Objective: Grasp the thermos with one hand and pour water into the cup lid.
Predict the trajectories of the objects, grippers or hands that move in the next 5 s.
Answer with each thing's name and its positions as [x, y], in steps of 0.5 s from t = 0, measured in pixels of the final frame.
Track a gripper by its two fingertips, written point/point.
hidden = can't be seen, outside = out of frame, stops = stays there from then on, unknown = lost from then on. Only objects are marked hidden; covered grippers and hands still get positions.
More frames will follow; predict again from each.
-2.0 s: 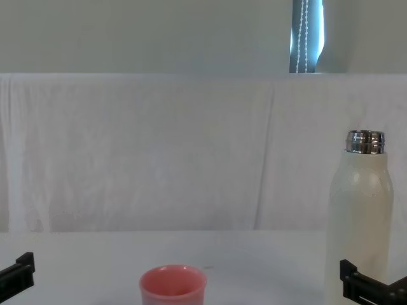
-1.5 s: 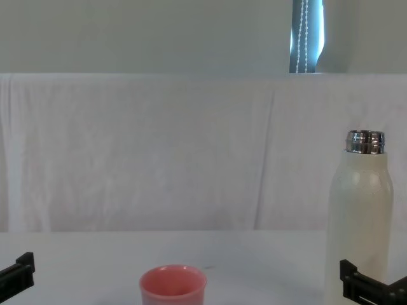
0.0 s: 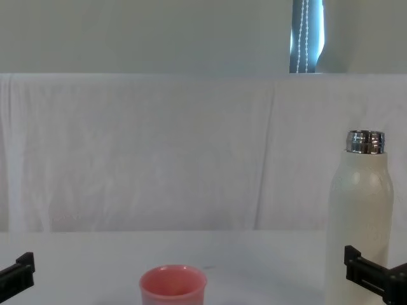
cream thermos with steel neck: [359, 230] [359, 230] [359, 230] [359, 230] [361, 230] [362, 229] [362, 229] [362, 229] [359, 220] [353, 205] [347, 190]
robot's right gripper: [347, 241]/outside [347, 237]/outside [341, 235]/[401, 232] [335, 229]/[393, 227] [333, 222]/[390, 222] [331, 215]/[386, 217] [330, 215]/[385, 217] [331, 215]/[384, 217] [331, 215]/[384, 216] [328, 205]/[380, 204] [314, 180]/[366, 169]

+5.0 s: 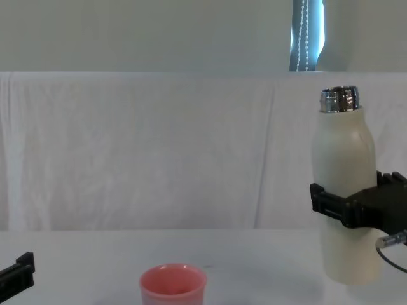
cream thermos with steel neck: [347, 190] [340, 171] [324, 156] [302, 156] [279, 167] [267, 184] [263, 201] [262, 209] [261, 215] stops
robot's right gripper: [314, 180]/[366, 169] [306, 168]/[356, 146] [294, 159]/[341, 126] [268, 167]/[306, 118] [254, 183]/[286, 128] [248, 210]/[273, 151] [250, 228]/[268, 170] [247, 240]/[262, 182] [249, 244]/[262, 185] [245, 254]/[254, 194] [246, 252]/[254, 193]

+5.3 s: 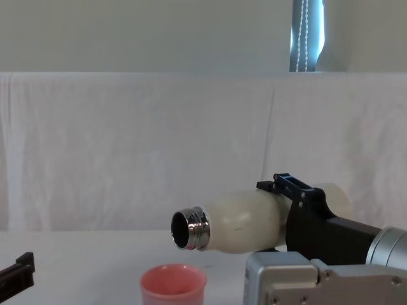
cream thermos with steel neck: [261, 219] [261, 218] [260, 217] [261, 214] [261, 210] [261, 207] [261, 206] [262, 205] [262, 204] stops
robot's right gripper: [249, 248]/[255, 190] [250, 248]/[255, 189] [249, 248]/[254, 189] [251, 243]/[255, 185] [251, 240]/[255, 182] [250, 237]/[255, 179] [251, 236]/[255, 179] [252, 235]/[256, 177] [252, 234]/[256, 177] [252, 233]/[256, 175] [249, 232]/[256, 175]

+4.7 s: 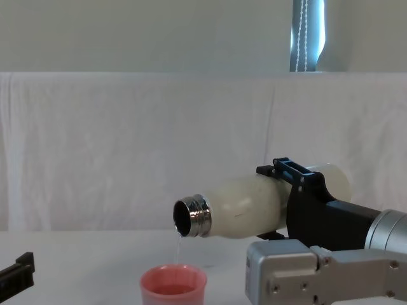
cream thermos with steel neck: [261, 203] [259, 201] [259, 199] [263, 188] [282, 179] [311, 187] [345, 191] [368, 197] [378, 205] [373, 214] [371, 221]
robot's right gripper: [251, 232]/[255, 175] [246, 231]/[255, 173] [247, 229]/[256, 171] [248, 211]/[267, 154] [253, 197]/[286, 148] [277, 195]/[319, 159] [311, 190]/[358, 168] [341, 187]/[391, 179] [349, 192]/[401, 190] [344, 200]/[395, 198] [341, 210]/[393, 206]

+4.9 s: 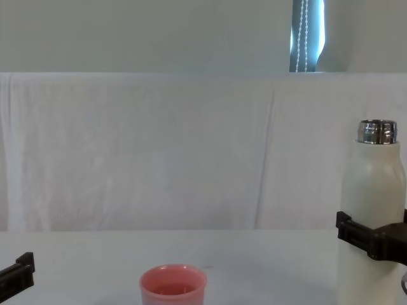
cream thermos with steel neck: [371, 220] [371, 224] [371, 226] [371, 228] [371, 229] [371, 229] [371, 229] [371, 229] [371, 229] [376, 231] [376, 231]
robot's right gripper: [341, 208]/[393, 205] [340, 211]/[392, 208] [340, 214]/[392, 211] [340, 213]/[392, 211] [339, 214]/[393, 211] [338, 214]/[393, 211] [340, 214]/[395, 212] [342, 217]/[397, 214] [344, 219]/[400, 216] [352, 224]/outside [361, 226]/outside

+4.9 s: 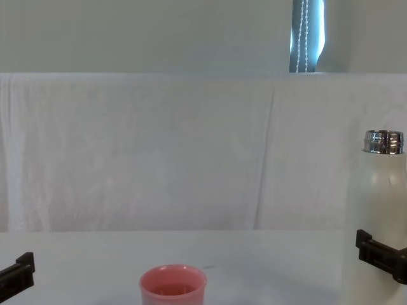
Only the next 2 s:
robot's right gripper: [359, 226]/outside [367, 235]/outside [343, 262]/[405, 253] [320, 263]/[382, 252] [321, 263]/[382, 253]

